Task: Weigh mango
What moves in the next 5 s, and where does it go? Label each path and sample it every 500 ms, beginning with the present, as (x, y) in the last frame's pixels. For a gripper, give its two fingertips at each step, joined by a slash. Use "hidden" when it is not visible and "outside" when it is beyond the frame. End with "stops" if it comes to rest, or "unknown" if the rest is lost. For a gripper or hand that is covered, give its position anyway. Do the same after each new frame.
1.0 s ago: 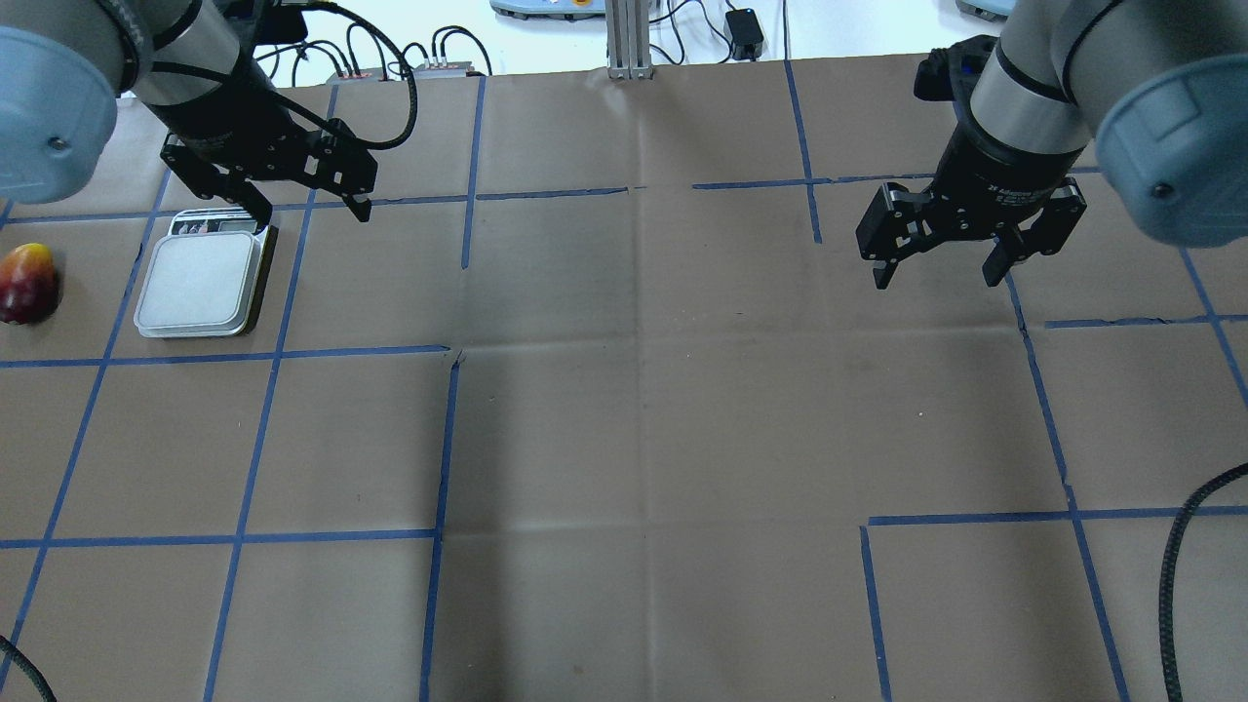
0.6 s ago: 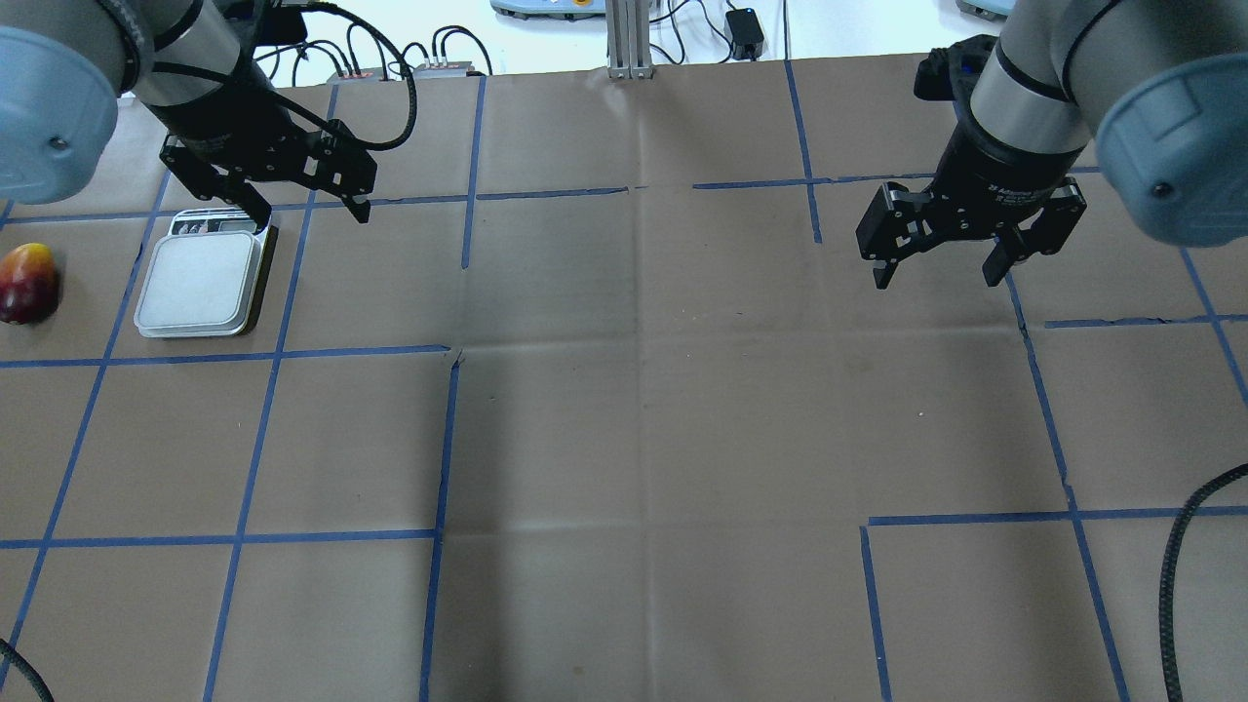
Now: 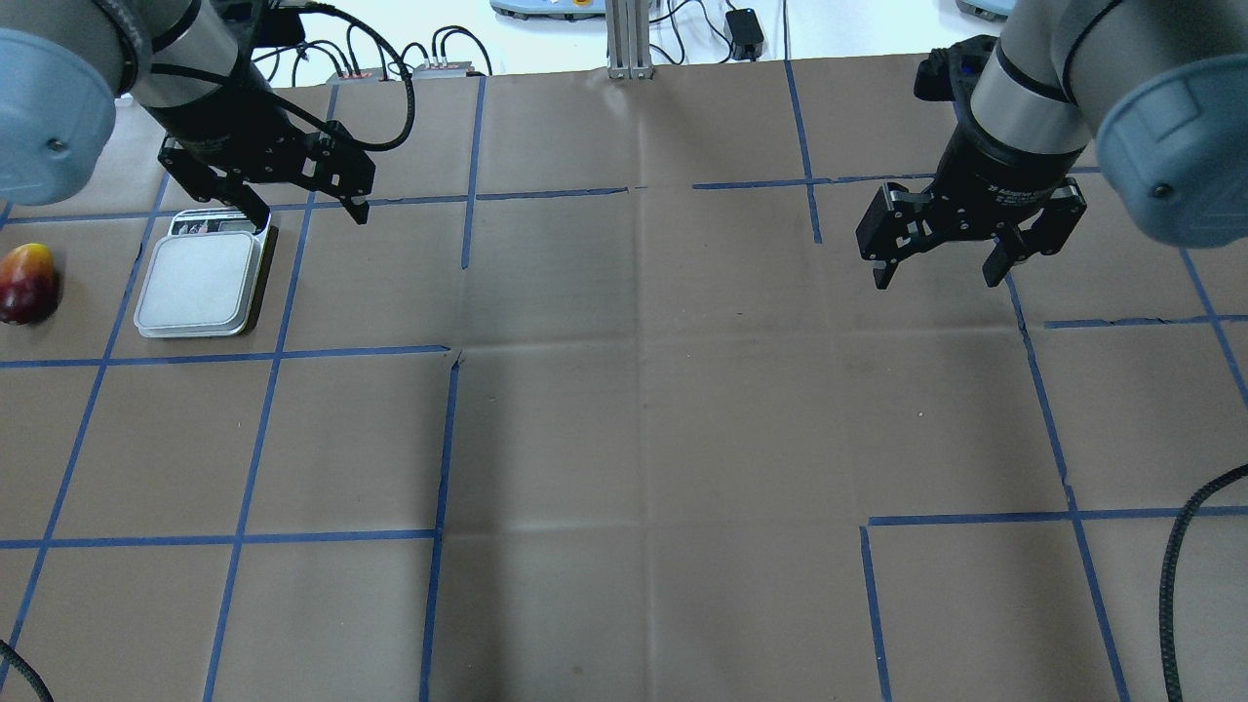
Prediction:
red and yellow mango: (27, 283) (27, 283) (27, 283) (27, 283) (27, 283) (27, 283) (27, 283) (27, 283) (33, 280) (48, 268) (67, 247)
left gripper: (263, 222)/(363, 220) (261, 227)/(362, 225) (255, 233)/(354, 229) (171, 259)/(265, 252) (63, 274)/(120, 270) (0, 275)/(30, 272) (0, 272)/(36, 266) (0, 275)/(50, 268) (3, 282)/(63, 277) (16, 273)/(79, 270) (36, 251)/(100, 249)

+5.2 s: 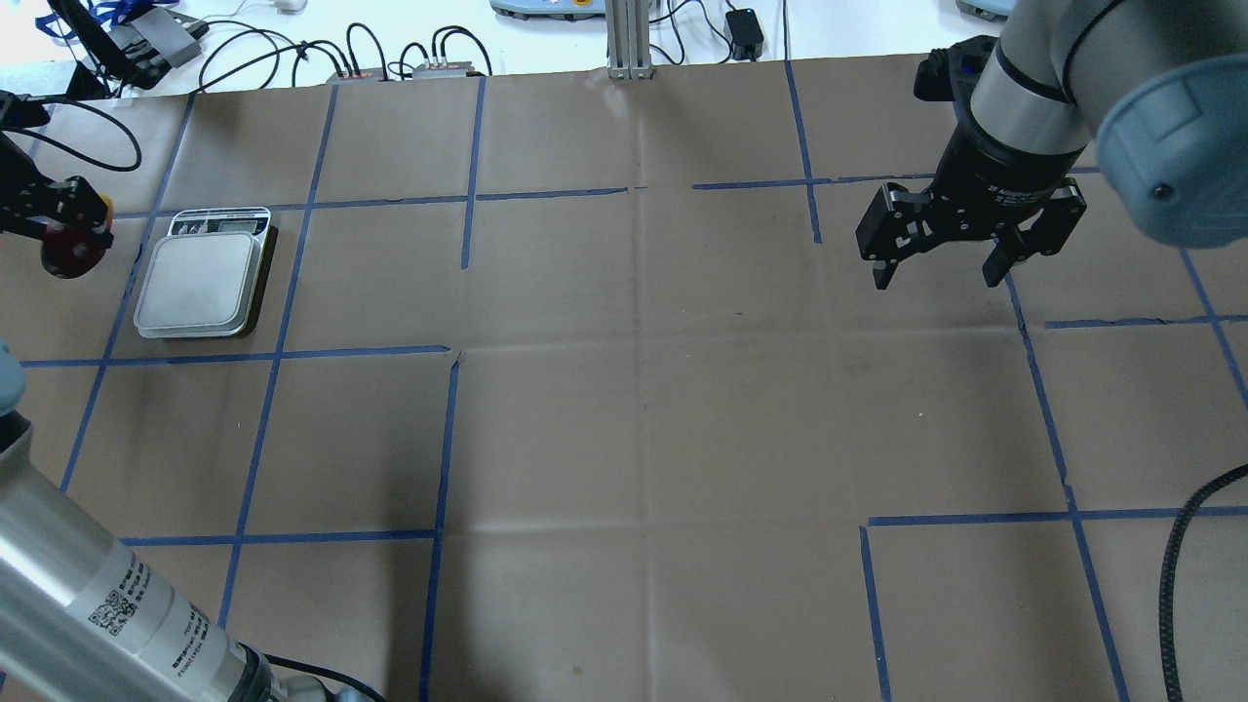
red and yellow mango: (76, 238) (161, 259) (178, 256) (179, 252) (184, 254) stops
left gripper: (45, 242)/(109, 240) (128, 260)/(191, 263) (145, 256)/(208, 261) (139, 240)/(205, 245) (128, 214)/(201, 219) (116, 188)/(197, 192) (141, 155)/(231, 161) (253, 165)/(352, 163) (297, 192)/(401, 187) (300, 212)/(406, 206) (295, 231)/(401, 224)

